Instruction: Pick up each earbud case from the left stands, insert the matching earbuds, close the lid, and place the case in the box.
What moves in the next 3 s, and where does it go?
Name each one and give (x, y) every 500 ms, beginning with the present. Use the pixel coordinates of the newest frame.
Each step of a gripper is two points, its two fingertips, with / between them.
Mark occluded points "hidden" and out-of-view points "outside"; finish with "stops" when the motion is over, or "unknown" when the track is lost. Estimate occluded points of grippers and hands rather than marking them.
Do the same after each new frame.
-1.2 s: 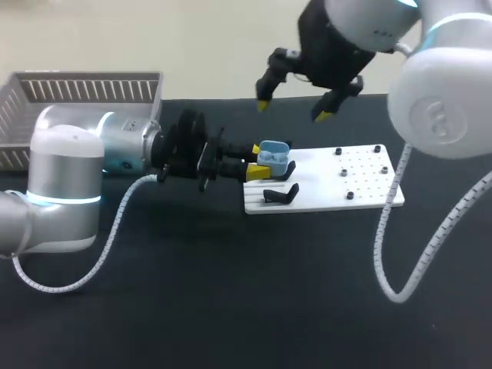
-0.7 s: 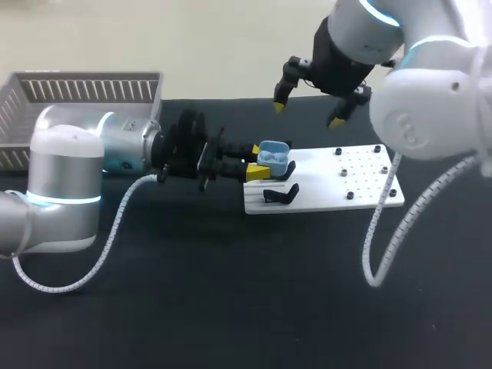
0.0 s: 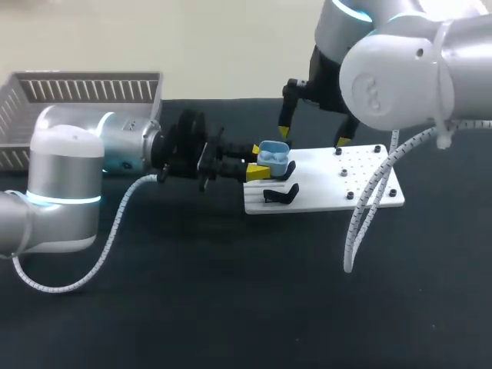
light blue earbud case: (273, 158) (273, 158) (272, 162) (243, 146) (214, 130) (149, 104) (78, 77)
robot's left gripper: (272, 160)/(270, 172) (272, 160)/(270, 172) (272, 160)/(269, 172) (269, 159)/(266, 170) (226, 133)/(226, 144) (134, 110)/(139, 120) (58, 72)/(67, 81)
robot's right gripper: (288, 136)/(335, 145) (284, 147)/(334, 155) (280, 139)/(328, 148) (314, 132)/(361, 144) (342, 135)/(387, 151) stops

